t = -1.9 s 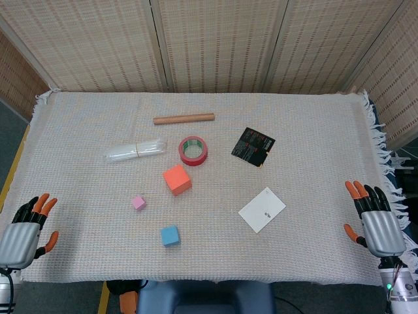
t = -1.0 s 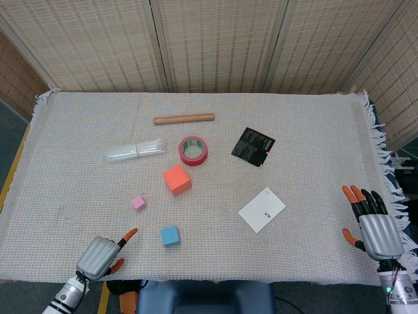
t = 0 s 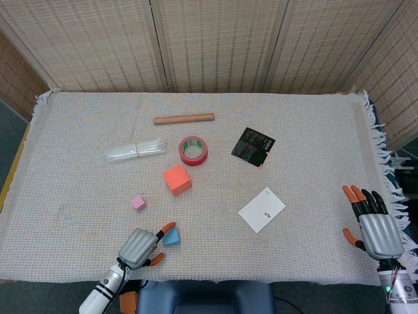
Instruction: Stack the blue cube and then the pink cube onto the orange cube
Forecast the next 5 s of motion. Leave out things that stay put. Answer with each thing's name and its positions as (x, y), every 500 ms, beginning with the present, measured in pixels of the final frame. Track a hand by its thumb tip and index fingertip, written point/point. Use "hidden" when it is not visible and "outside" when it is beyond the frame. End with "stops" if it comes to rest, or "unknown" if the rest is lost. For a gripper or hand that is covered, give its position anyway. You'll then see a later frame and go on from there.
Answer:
blue cube: (170, 236) (170, 236) (168, 233) (161, 220) (163, 194) (174, 181) (178, 175) (177, 175) stops
left robot hand: (163, 254)/(174, 224) (165, 249)/(175, 224) (165, 243)/(171, 220) (158, 232)/(165, 209) (161, 205)/(166, 182) (172, 192)/(176, 169) (177, 186)/(180, 163) (176, 186)/(179, 163) stops
right robot hand: (344, 230)/(344, 186) (345, 230)/(344, 186) (344, 231)/(344, 188) (346, 228)/(346, 186) (348, 226)/(350, 183) (352, 223)/(356, 181) (354, 223)/(358, 180) (352, 224)/(356, 181) (351, 226)/(353, 183) stops

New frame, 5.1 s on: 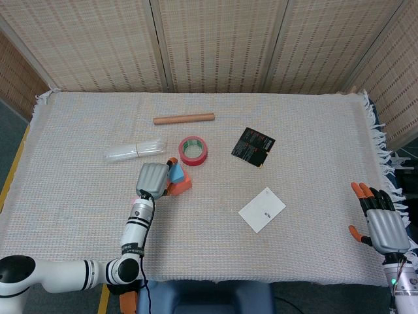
pink cube: (138, 203) (138, 203) (138, 203) (138, 203) (138, 203) (138, 203) (139, 203) (139, 203) (139, 202) (142, 194) (159, 177)
left robot hand: (173, 184)/(176, 161) (175, 186)/(179, 156) (153, 207)/(156, 177) (142, 214)/(141, 187) (140, 215)/(138, 190) (141, 212)/(140, 193) (140, 210)/(139, 195) (140, 210)/(139, 195) (140, 209)/(139, 195) (143, 202)/(143, 186) (159, 186)/(160, 170)

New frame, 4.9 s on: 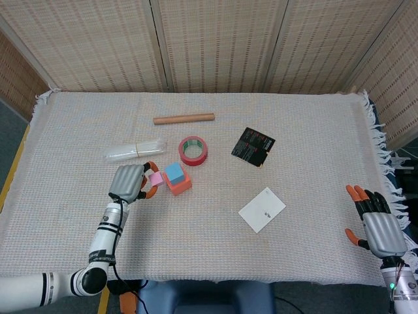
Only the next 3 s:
pink cube: (156, 179) (168, 173) (172, 171) (173, 170) stops
left robot hand: (156, 187)/(157, 171) (168, 181)/(170, 165) (171, 180)/(173, 163) (173, 178)/(174, 162) (174, 178)/(175, 162) (174, 176)/(176, 157) (172, 179)/(176, 157)

